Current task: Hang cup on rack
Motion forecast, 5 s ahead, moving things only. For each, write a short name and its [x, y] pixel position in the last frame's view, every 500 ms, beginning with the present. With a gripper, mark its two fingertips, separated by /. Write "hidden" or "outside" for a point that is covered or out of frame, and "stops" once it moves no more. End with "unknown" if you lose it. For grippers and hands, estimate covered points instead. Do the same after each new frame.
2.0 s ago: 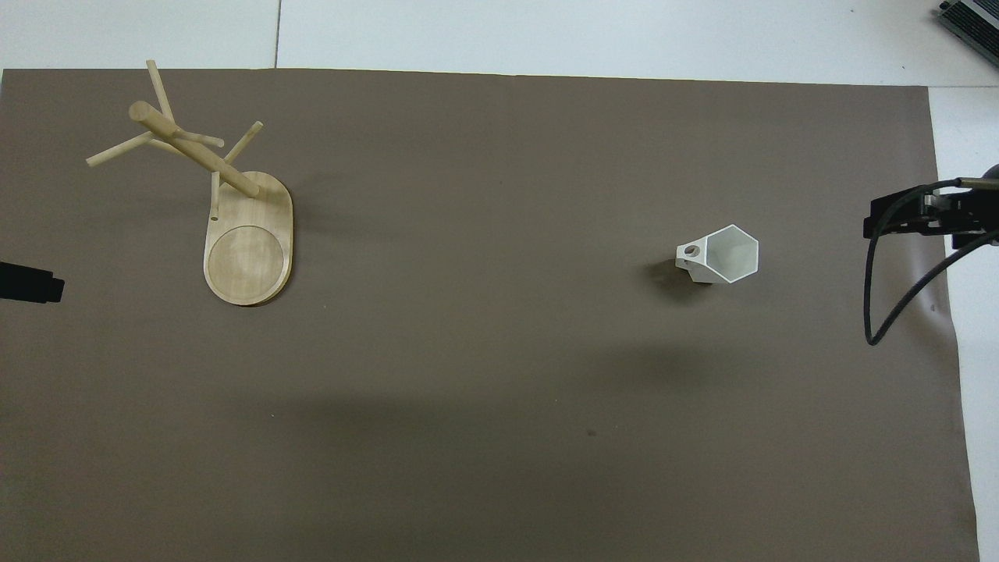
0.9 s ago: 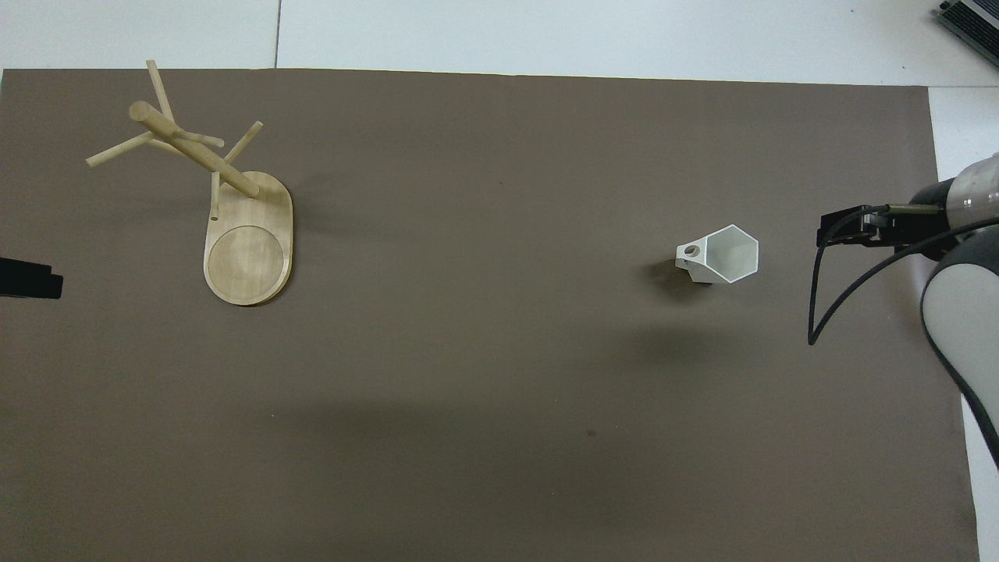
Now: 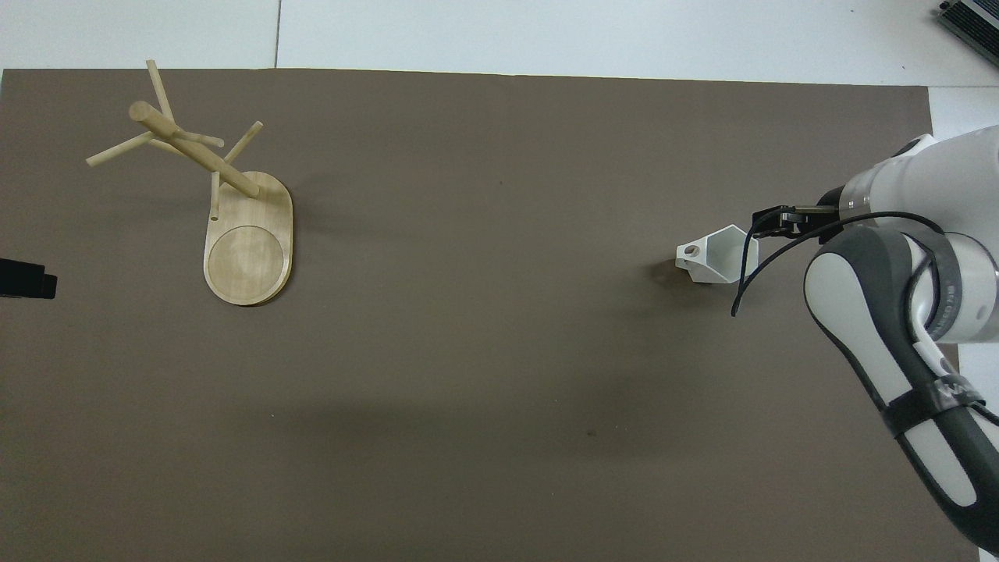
white hexagonal cup: [720, 254] [720, 254] [720, 254] [720, 254] [719, 254] [717, 252] [723, 247] [724, 228] [673, 217] [563, 251] [472, 276]
robot's left gripper: [43, 285]/outside [43, 285]/outside [43, 285]/outside [42, 285]/outside [42, 285]/outside [42, 285]/outside [42, 285]/outside [43, 287]/outside [41, 287]/outside [84, 290]/[2, 275] [139, 283]/[78, 250]
robot's right gripper: [821, 235]/[760, 229] [799, 251]/[740, 246] [797, 248]/[740, 240] [790, 252]/[734, 244] [773, 253]/[736, 248] [749, 251]/[744, 250] [749, 246]/[746, 246] [764, 228]/[761, 227] [725, 211]/[721, 211] [612, 235]/[609, 235] [509, 262]/[506, 262]

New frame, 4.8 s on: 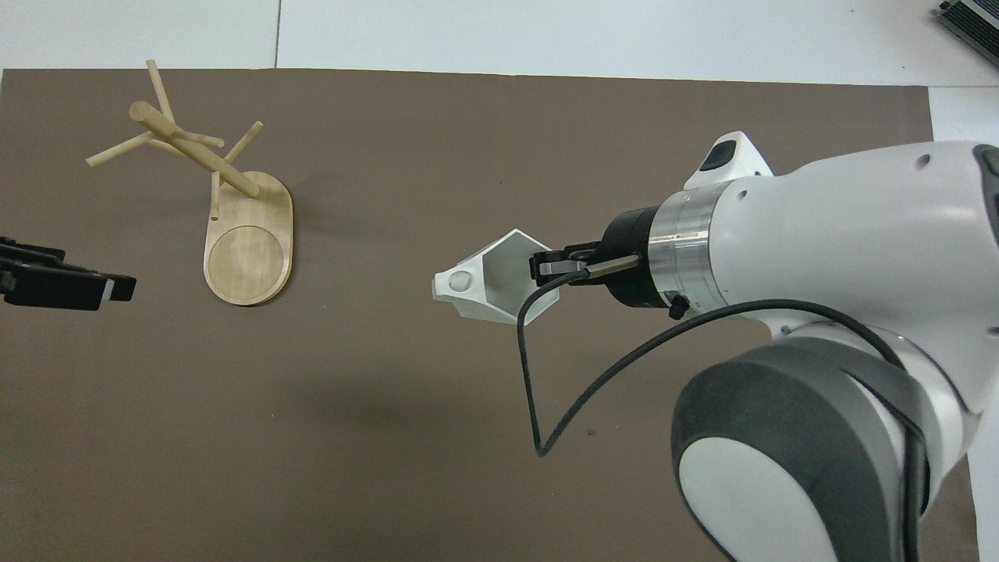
white hexagonal cup: [501, 278] [433, 273] [371, 275] [338, 265] [327, 253] [324, 251] [322, 251] [312, 253] stops
robot's left gripper: [119, 286]/[49, 262] [158, 281]/[106, 236] [197, 302]/[168, 228] [217, 314]/[203, 227] [251, 337]/[239, 249] [276, 333]/[261, 246] [291, 326]/[276, 243] [303, 318]/[289, 235] [313, 317]/[299, 234] [316, 305]/[305, 242] [318, 307]/[308, 244]
robot's right gripper: [545, 265]/[542, 265] [483, 258]/[480, 257] [418, 281]/[414, 280] [387, 266]/[384, 265] [381, 256]/[377, 255] [379, 256]/[376, 255] [379, 256]/[376, 255] [366, 257]/[363, 256] [365, 258]/[362, 257] [364, 260]/[360, 259] [372, 261]/[351, 253]

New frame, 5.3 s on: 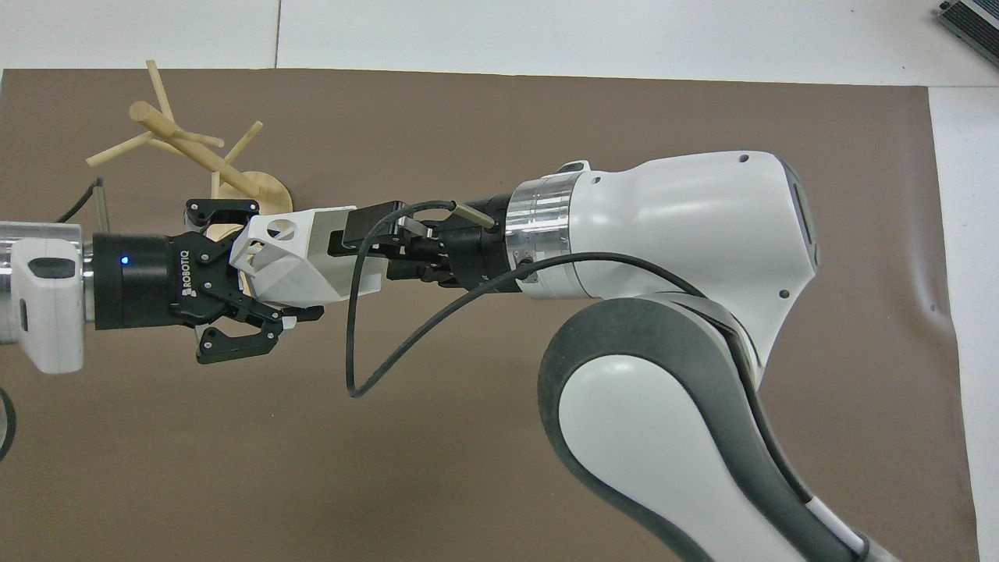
white hexagonal cup: [309, 256] [286, 237] [266, 207] [269, 201] [277, 194] [272, 162] [271, 151] [264, 150] [242, 147] [228, 148] [223, 148]
robot's left gripper: [318, 307]/[307, 244] [300, 293]/[284, 235] [281, 264]/[254, 219] [290, 249]/[252, 222] [297, 244]/[257, 224] [301, 207]/[258, 197] [299, 193]/[256, 185] [295, 190]/[253, 184] [274, 184]/[232, 181] [262, 182]/[221, 184] [259, 179]/[219, 185]
robot's right gripper: [388, 266]/[340, 246] [408, 265]/[343, 236] [526, 195]/[468, 167] [674, 141]/[632, 97] [791, 159]/[737, 126] [836, 197]/[769, 177] [873, 217]/[802, 202] [911, 232]/[832, 216] [957, 239]/[872, 220] outside/[916, 220] outside/[914, 222]

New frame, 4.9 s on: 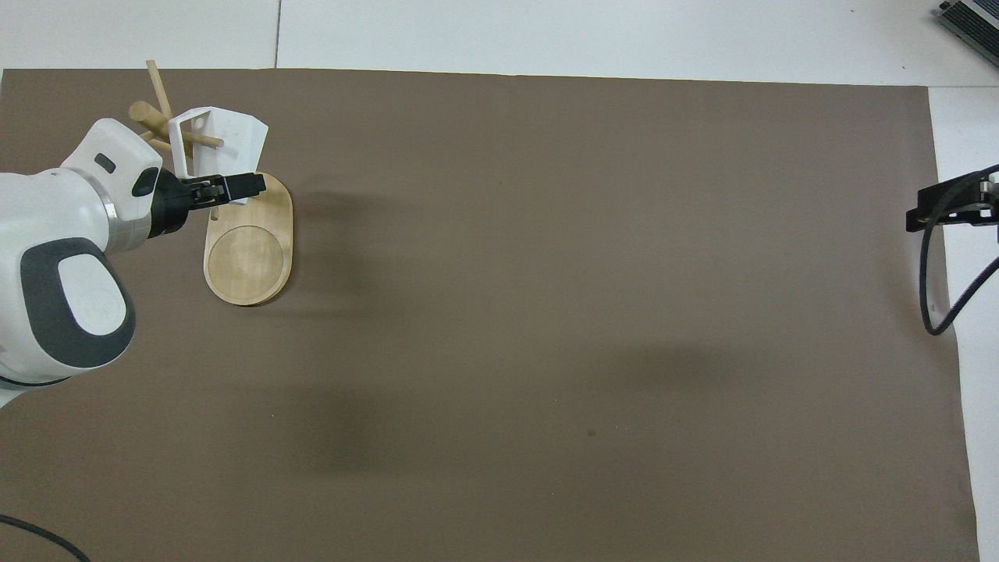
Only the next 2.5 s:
robot's left gripper: [259, 179]/[219, 185] [252, 176]/[198, 185] [211, 196]/[147, 194] [148, 235]/[73, 228] [93, 235]/[4, 231] [104, 244]/[14, 237]

